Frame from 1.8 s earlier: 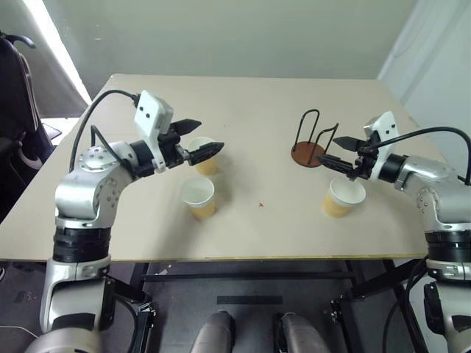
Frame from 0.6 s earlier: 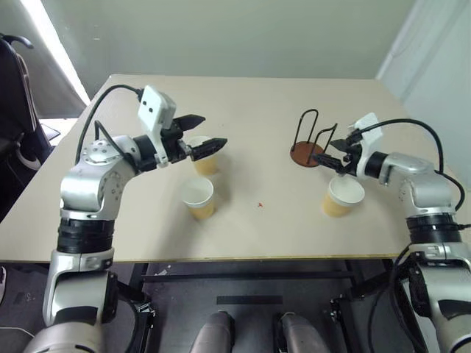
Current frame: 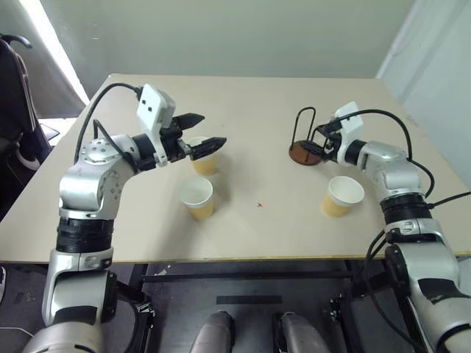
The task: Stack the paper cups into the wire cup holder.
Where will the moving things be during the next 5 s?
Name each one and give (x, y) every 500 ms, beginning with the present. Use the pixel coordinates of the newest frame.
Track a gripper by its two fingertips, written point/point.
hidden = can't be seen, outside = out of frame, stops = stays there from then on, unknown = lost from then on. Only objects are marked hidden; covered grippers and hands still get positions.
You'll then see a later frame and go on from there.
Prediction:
wire cup holder with wooden base: (308, 139) (307, 138) (307, 138) (299, 138) (291, 148) (283, 163) (277, 174) (276, 182) stops
left gripper: (205, 117)/(227, 139) (205, 117)/(227, 140) (205, 117)/(227, 140) (200, 127)/(218, 152) (195, 136)/(208, 163) (200, 143)/(207, 173) (206, 151)/(207, 182) (208, 155)/(207, 188) (207, 157)/(207, 189) (207, 158)/(206, 191) (206, 161)/(204, 195)
right gripper: (316, 128)/(299, 143) (310, 129)/(294, 143) (305, 133)/(298, 140) (296, 135)/(294, 139) (291, 145)/(289, 148) (286, 160)/(283, 165) (282, 172)/(279, 176) (280, 178)/(277, 183) (290, 174)/(286, 186) (300, 171)/(294, 189) (312, 164)/(305, 188)

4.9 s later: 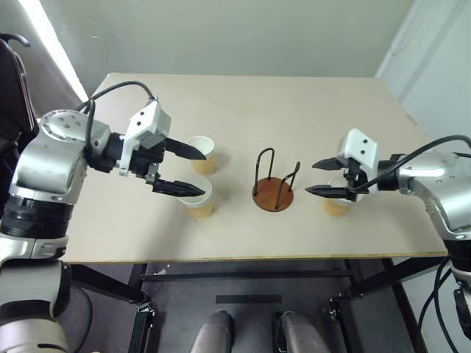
yellow paper cup: (198, 198) (198, 198) (198, 198) (197, 196) (196, 194) (205, 169) (226, 129) (251, 127) (273, 128) (280, 138) (283, 154)
left gripper: (207, 159)/(206, 193) (203, 169)/(197, 203) (198, 180)/(187, 213) (195, 190)/(188, 213) (192, 199)/(194, 206) (199, 174)/(201, 182) (219, 134)/(222, 144) (244, 131)/(247, 141) (266, 129)/(268, 140) (272, 138)/(275, 149) (277, 153)/(278, 163)
right gripper: (311, 166)/(305, 190) (313, 154)/(307, 180) (315, 142)/(310, 171) (317, 148)/(314, 179) (316, 163)/(319, 197) (315, 165)/(320, 200) (323, 155)/(325, 188) (336, 144)/(335, 176) (351, 132)/(345, 163) (365, 119)/(356, 151) (369, 114)/(360, 147)

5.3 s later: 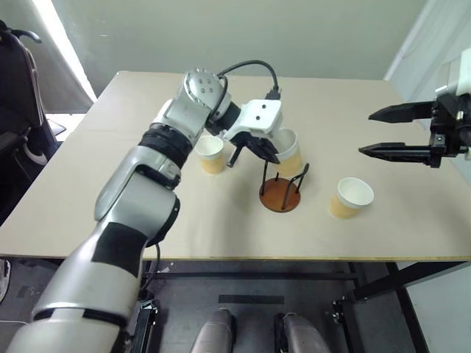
yellow paper cup: (284, 153) (283, 180) (283, 179) (283, 179) (283, 179) (283, 179) (283, 179) (278, 179) stops
yellow paper cup: (350, 198) (350, 198) (350, 198) (350, 198) (350, 198) (349, 197) (346, 198) (345, 187) (339, 121) (303, 139) (291, 152)
left gripper: (278, 153)/(280, 163) (292, 139)/(285, 165) (269, 103)/(271, 137) (235, 109)/(238, 141) (237, 114)/(238, 148) (234, 115)/(235, 150) (229, 116)/(231, 151) (221, 119)/(223, 152) (219, 120)/(220, 154) stops
right gripper: (368, 118)/(358, 150) (365, 123)/(356, 154) (362, 130)/(354, 161) (353, 156)/(348, 186) (355, 180)/(355, 207) (347, 189)/(350, 215) (348, 199)/(347, 209) (349, 190)/(347, 196) (344, 126)/(340, 133) (311, 143)/(308, 152) (298, 156)/(296, 164)

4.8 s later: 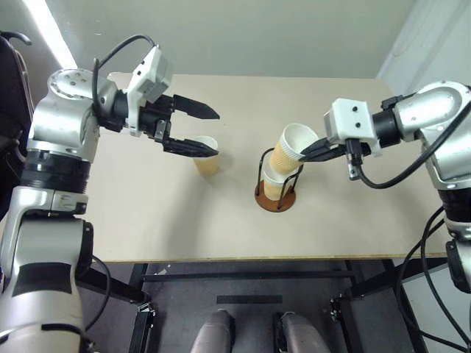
yellow paper cup: (293, 149) (288, 157) (278, 174) stops
yellow paper cup: (205, 155) (205, 155) (205, 155) (205, 155) (205, 155) (205, 155) (202, 155) (201, 153) (235, 120) (255, 118) (270, 132)
left gripper: (220, 118)/(219, 153) (221, 118)/(219, 153) (221, 121)/(219, 155) (213, 131)/(211, 165) (212, 138)/(210, 168) (209, 142)/(205, 169) (202, 148)/(197, 172) (196, 157)/(196, 164) (225, 125)/(229, 136) (242, 122)/(248, 134) (257, 133)/(261, 147)
right gripper: (300, 153)/(298, 160) (294, 162)/(293, 168) (284, 152)/(286, 178) (288, 132)/(288, 163) (295, 111)/(292, 145) (306, 104)/(302, 138) (313, 105)/(308, 139) (316, 110)/(311, 143) (324, 121)/(319, 153) (326, 118)/(321, 153) (339, 114)/(332, 149)

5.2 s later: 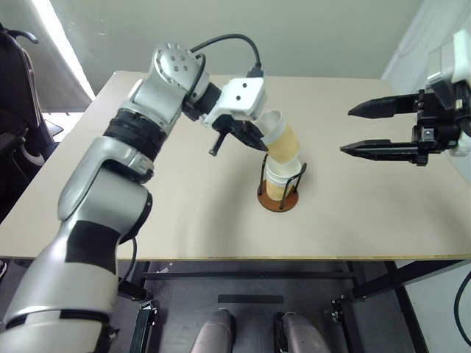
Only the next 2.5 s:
yellow paper cup: (277, 137) (281, 140) (285, 144) (287, 153) (290, 162) (290, 170)
left gripper: (264, 137)/(268, 151) (270, 140)/(273, 154) (276, 144)/(278, 157) (277, 153)/(277, 165) (293, 142)/(281, 163) (312, 124)/(294, 160)
right gripper: (347, 113)/(340, 149) (350, 117)/(342, 152) (353, 121)/(344, 155) (356, 122)/(346, 155) stops

